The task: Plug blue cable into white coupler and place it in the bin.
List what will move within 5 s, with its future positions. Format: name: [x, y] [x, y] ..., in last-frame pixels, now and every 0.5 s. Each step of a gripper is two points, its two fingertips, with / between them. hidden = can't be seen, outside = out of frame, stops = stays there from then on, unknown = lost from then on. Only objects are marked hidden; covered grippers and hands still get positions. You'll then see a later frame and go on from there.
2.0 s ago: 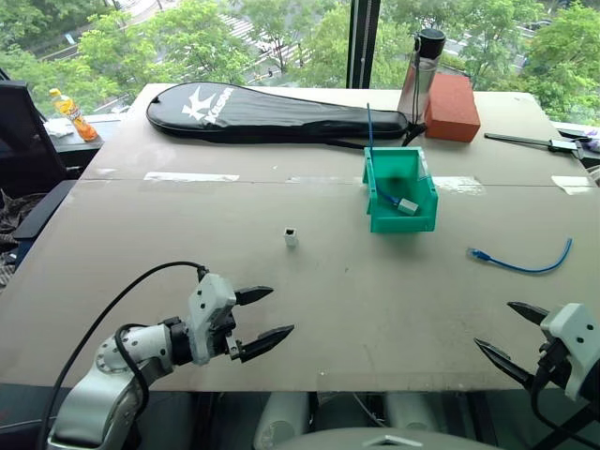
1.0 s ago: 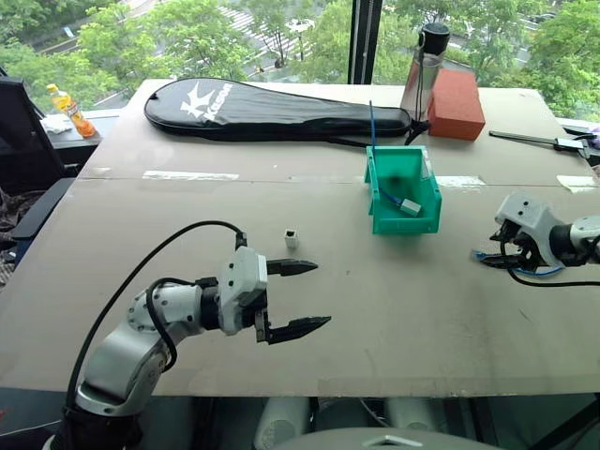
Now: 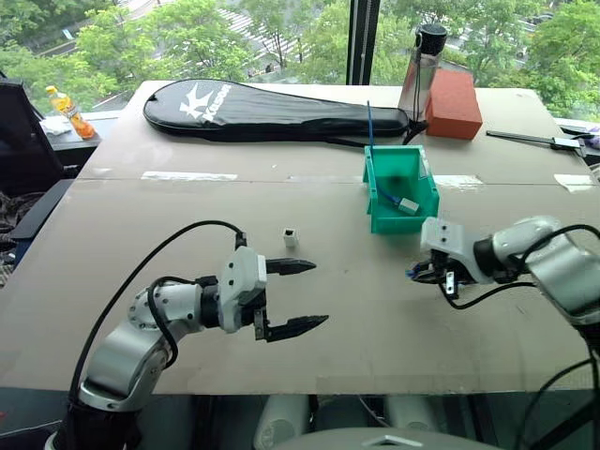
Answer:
short blue network cable: [463, 272] [424, 280] [423, 278] [423, 278] [423, 278] [434, 272] [490, 202] [483, 201] [483, 197] [474, 191] [465, 195]
left gripper: [317, 265]/[329, 316] [312, 263]/[323, 311] [336, 252]/[342, 296] [356, 249]/[358, 290] [367, 261]/[367, 281] [382, 269]/[382, 277] [415, 212]/[415, 221] [409, 214]/[410, 224] [400, 194]/[406, 220] [283, 191]/[304, 209] [275, 220]/[293, 240]
right gripper: [412, 270]/[411, 278] [391, 270]/[385, 289] [422, 251]/[403, 293] [459, 278]/[429, 327] [476, 279]/[444, 328] [471, 271]/[431, 304] [439, 223]/[420, 222] [425, 216]/[416, 218] [419, 205]/[416, 210] [418, 199]/[414, 204] [411, 203]/[407, 209]

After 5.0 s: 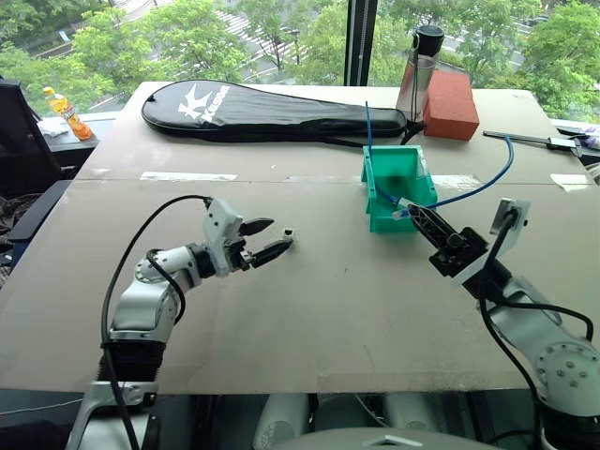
short blue network cable: [465, 195] [467, 198] [473, 201] [444, 169] [402, 140] [378, 159] [360, 179] [345, 195] [337, 201] [338, 181] [351, 84]
white network coupler: [291, 238] [291, 238] [292, 231] [325, 234] [355, 246] [358, 259] [359, 261] [360, 262] [358, 264] [363, 248] [397, 164]
left gripper: [275, 220]/[293, 240] [285, 219]/[296, 245] [295, 229]/[298, 237] [328, 233]/[330, 243] [358, 245]/[359, 256] [360, 257]/[360, 267] [361, 260]/[361, 270] [362, 262]/[362, 272] [361, 262]/[361, 272] [367, 246]/[367, 255] [404, 166]/[408, 172]
right gripper: [411, 203]/[407, 209] [412, 206]/[408, 211] [414, 210]/[412, 216] [394, 207]/[391, 214] [374, 211]/[371, 220] [369, 226]/[367, 234] [362, 236]/[361, 245] [357, 245]/[356, 253] [355, 248]/[355, 257] [372, 241]/[366, 255] [467, 207]/[432, 240]

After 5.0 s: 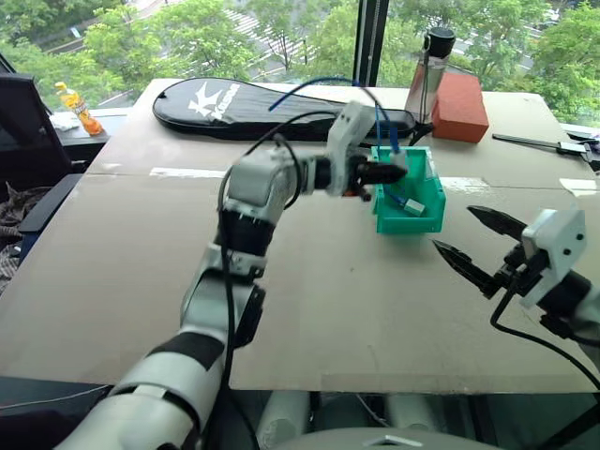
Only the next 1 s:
short blue network cable: [351, 84] [367, 153] [367, 152]
white network coupler: [397, 164] [411, 192] [412, 194]
left gripper: [404, 166]/[408, 172] [424, 167]/[428, 174] [368, 156]/[394, 167]
right gripper: [467, 207]/[432, 240] [514, 225]/[468, 248] [521, 201]/[478, 236]

